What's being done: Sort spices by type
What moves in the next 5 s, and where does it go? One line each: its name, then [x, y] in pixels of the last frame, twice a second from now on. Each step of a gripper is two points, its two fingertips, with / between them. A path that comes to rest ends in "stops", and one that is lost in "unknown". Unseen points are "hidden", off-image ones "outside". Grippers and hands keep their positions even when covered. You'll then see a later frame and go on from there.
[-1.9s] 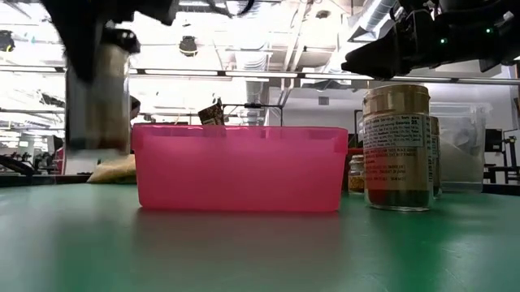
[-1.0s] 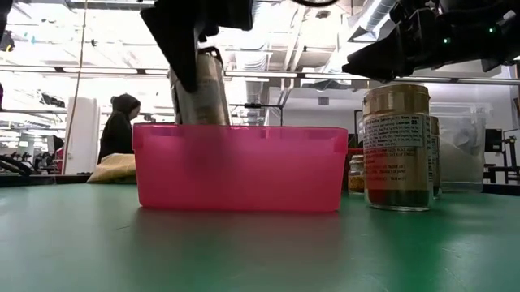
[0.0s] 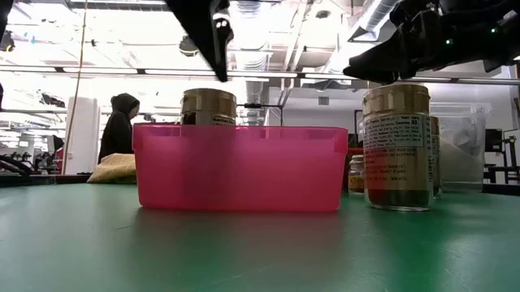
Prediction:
gold-lidded spice jar: [209, 148] [209, 148] [209, 148] [209, 148] [209, 148] [209, 148] [206, 148] [190, 147] [178, 147] [174, 147] [174, 147]
gold-lidded spice jar: [397, 148] [397, 148] [397, 148] [397, 148] [397, 148] [397, 138] [378, 105] [296, 127] [241, 143] [230, 147] [230, 147]
pink plastic bin: [240, 168] [240, 168] [240, 168] [240, 168] [240, 168] [240, 168] [238, 168] [229, 168] [220, 168] [214, 168] [214, 168]
robot's left gripper: [223, 81]/[212, 67] [318, 53]/[328, 37] [372, 85]/[389, 65] [398, 87]/[414, 60] [395, 123]/[413, 118] [400, 118]/[413, 112] [387, 56]/[396, 40] [293, 75]/[290, 63] [267, 123]/[262, 117] [284, 75]/[287, 58] [355, 81]/[373, 70]
robot's right gripper: [350, 60]/[343, 71] [364, 76]/[359, 84] [387, 56]/[382, 70] [386, 58]/[381, 71] [386, 59]/[382, 72] [386, 60]/[382, 74] [387, 62]/[382, 75] [387, 61]/[382, 75] [387, 61]/[382, 74] [387, 61]/[382, 75] [398, 79]/[398, 92]

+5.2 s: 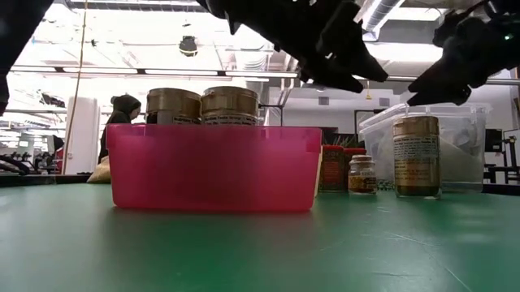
gold-lidded spice jar: [417, 157] [417, 157] [414, 157] [399, 156] [385, 154] [371, 153] [364, 152] [350, 152] stops
robot's left gripper: [362, 88]/[382, 79] [354, 97]/[373, 89] [346, 109]/[363, 103] [360, 97]/[376, 89] [366, 80]/[388, 68] [353, 97]/[372, 87] [354, 98]/[372, 86] [354, 99]/[368, 89] [345, 113]/[360, 104] [345, 118]/[360, 110] [347, 118]/[358, 109]
robot's right gripper: [409, 88]/[407, 102] [407, 124]/[418, 131] [417, 142]/[426, 148] [393, 145]/[402, 154] [396, 121]/[405, 128] [391, 137]/[391, 146] [395, 131]/[391, 142] [383, 121]/[376, 133] [391, 113]/[385, 124] [389, 113]/[384, 124] [387, 115]/[382, 125]

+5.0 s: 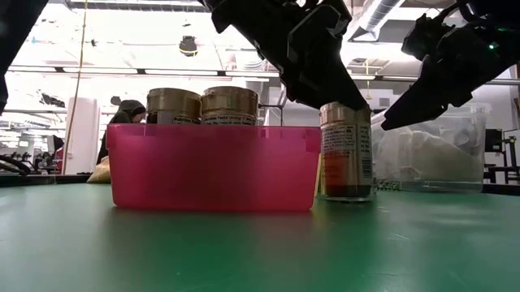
gold-lidded spice jar: [346, 152] [348, 152] [358, 170] [359, 174] [381, 175] [409, 175] [431, 175] hidden hidden hidden hidden
robot's left gripper: [347, 118]/[358, 109] [351, 115]/[359, 108] [359, 89]/[366, 81] [343, 93]/[348, 84] [320, 80]/[321, 73] [317, 96]/[318, 91] [302, 48]/[304, 36] [292, 56]/[292, 47] [289, 59]/[289, 51] [287, 62]/[286, 54] [285, 63]/[284, 56]
robot's right gripper: [387, 115]/[382, 125] [388, 117]/[383, 126] [389, 120]/[384, 128] [392, 120]/[386, 130] [365, 130]/[357, 131] [344, 149]/[335, 146] [445, 112]/[427, 123] [470, 183]/[454, 168] [461, 110]/[431, 112] outside outside

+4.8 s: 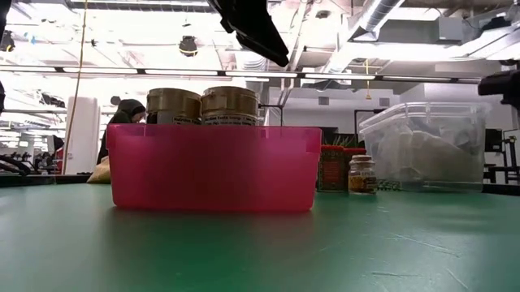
gold-lidded spice jar: [230, 147] [230, 147] [230, 147] [230, 147] [230, 147] [230, 147] [230, 147] [230, 147] [227, 147] [219, 147] [225, 147]
gold-lidded spice jar: hidden [517, 176] [506, 178] [507, 178] [512, 178] [516, 178] [497, 164] [396, 95] [318, 62] [275, 86] [281, 120]
robot's left gripper: [285, 63]/[284, 56] [283, 64]/[282, 57] [282, 66]/[280, 59] [294, 62]/[291, 59] [291, 80]/[281, 78] [266, 69]/[244, 58] [254, 12]/outside outside [227, 15]/outside [201, 63]/[187, 49] [195, 73]/[180, 60]
robot's right gripper: outside outside/[511, 157] [511, 120]/[479, 115] [509, 99]/[515, 112] outside outside outside [354, 66]/[369, 83] [279, 13]/[287, 41] [248, 53]/[257, 75] [253, 105]/[262, 119]

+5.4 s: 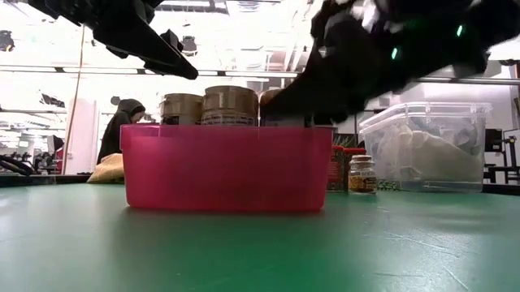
small glass spice jar: [362, 174] [362, 174] [362, 174] [354, 174] [346, 173] [350, 174] [351, 174] [350, 174] [349, 174] hidden hidden
robot's left gripper: [195, 72]/[179, 61] [200, 66]/[184, 56] [213, 46]/[199, 34] [210, 40]/[198, 28] [206, 41]/[193, 30] [204, 44]/[191, 34] [202, 48]/[189, 38] [202, 49]/[188, 40] stops
robot's right gripper: [267, 108]/[275, 122] [336, 114]/[353, 122] [349, 159]/[367, 161] [361, 191]/[376, 184] [357, 179]/[364, 177] [359, 172]/[362, 171] [357, 175]/[364, 169] [344, 171]/[354, 163] [340, 169]/[347, 165] [336, 163]/[341, 163] [296, 97]/[302, 98]

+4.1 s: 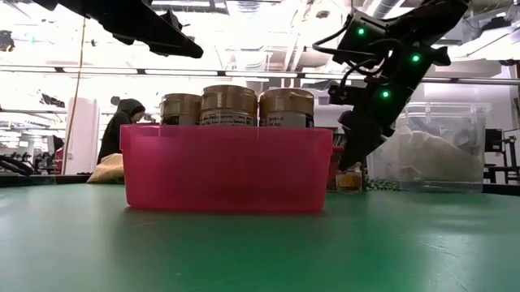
robot's left gripper: [201, 51]/[187, 42] [200, 52]/[186, 43] [200, 52]/[186, 43] [200, 59]/[188, 53] [159, 109]/[145, 107] [161, 127]/[152, 128] [177, 128]/[172, 133] [183, 151]/[177, 160] [177, 149]/[171, 159] [175, 134]/[171, 141] [176, 133]/[171, 141]
robot's right gripper: [341, 169]/[347, 165] [330, 156]/[335, 156] [290, 92]/[297, 92] [271, 136]/[278, 133] [269, 152]/[278, 149] [267, 146]/[277, 144] [290, 88]/[298, 92] [313, 91]/[321, 93] [317, 139]/[330, 138] [310, 140]/[327, 141] [320, 140]/[339, 143]

